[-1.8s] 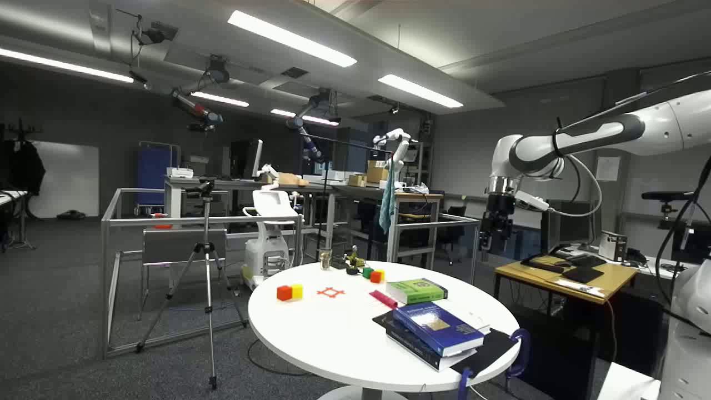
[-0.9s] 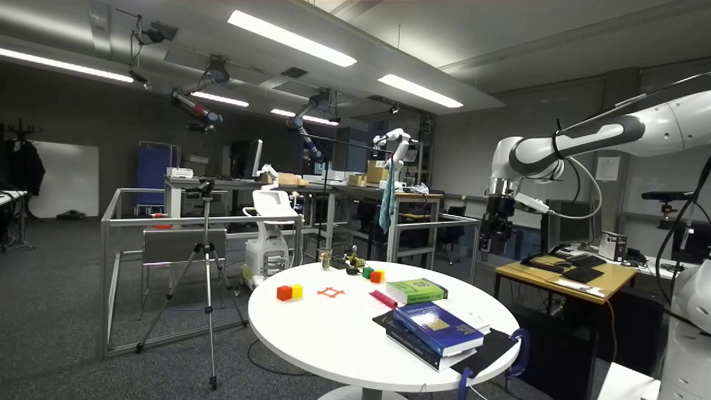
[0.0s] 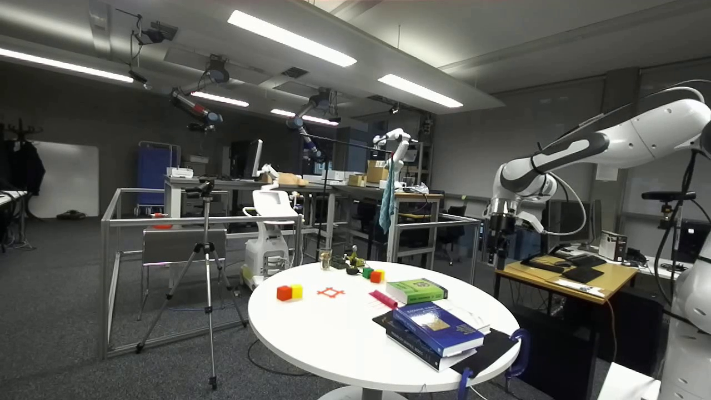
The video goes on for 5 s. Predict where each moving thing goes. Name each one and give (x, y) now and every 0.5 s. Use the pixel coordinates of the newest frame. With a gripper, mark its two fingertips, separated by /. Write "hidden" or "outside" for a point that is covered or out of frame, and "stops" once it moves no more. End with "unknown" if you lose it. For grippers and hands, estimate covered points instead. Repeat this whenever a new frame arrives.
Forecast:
gripper: (500, 270)/(491, 266) (490, 267)/(484, 266) (486, 260)/(486, 261) (497, 256)/(504, 253) (480, 255)/(488, 253) (480, 254)/(488, 253) (479, 254)/(488, 253) (467, 251)/(477, 253) (456, 256)/(466, 259) (440, 262)/(451, 267) (431, 260)/(442, 266)

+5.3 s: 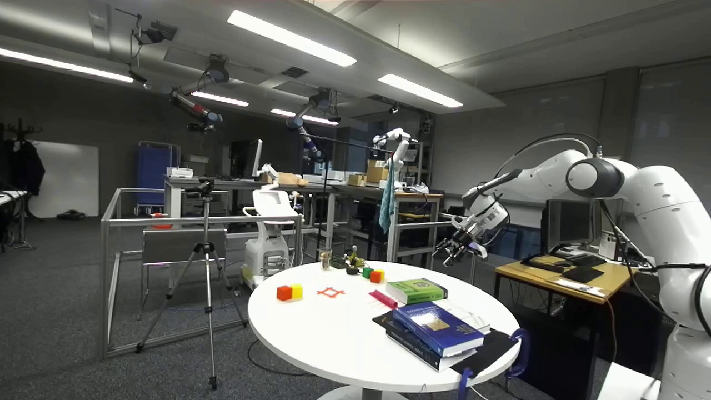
gripper: (434, 259)/(445, 266) (433, 258)/(444, 265) (441, 273)/(454, 281) (444, 282)/(455, 293) (443, 294)/(455, 305) (440, 304)/(452, 315) (439, 304)/(452, 315) (443, 303)/(455, 315) (442, 305)/(455, 317) (441, 310)/(454, 322) (436, 310)/(449, 322)

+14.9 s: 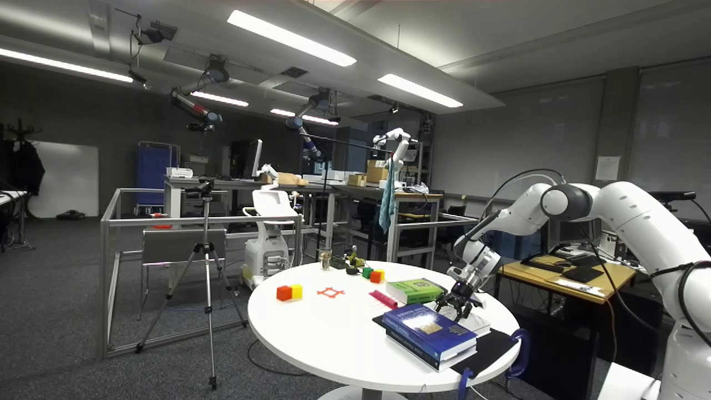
blue hardcover book: (429, 331) (429, 331) (428, 332) (426, 334) (424, 336) (423, 336) (421, 337) (420, 339) (418, 341) (415, 343) (413, 346)
dark navy book: (430, 340) (430, 340) (429, 342) (427, 344) (425, 346) (424, 347) (422, 349) (420, 351) (418, 354) (415, 357) (413, 359)
gripper: (436, 315)/(453, 325) (435, 317)/(453, 326) (434, 323)/(452, 332) (433, 324)/(452, 333) (429, 326)/(448, 335) (427, 327)/(447, 336) (426, 329)/(446, 338) (423, 331)/(444, 340) (421, 333)/(442, 342) (420, 339)/(441, 349) (417, 341)/(439, 352)

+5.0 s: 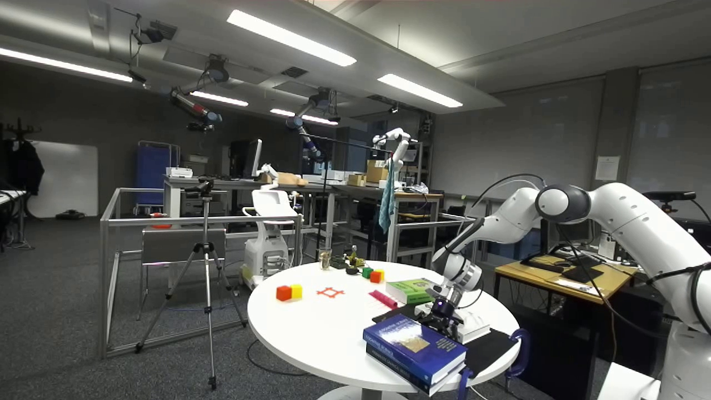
gripper: (417, 341)/(439, 352) (413, 343)/(435, 354) (411, 342)/(433, 354) (412, 328)/(434, 341) (416, 303)/(437, 317) (431, 284)/(450, 297) (448, 279)/(466, 290) (458, 277)/(476, 287) (464, 283)/(483, 291) (460, 287)/(477, 296) (465, 293)/(482, 303)

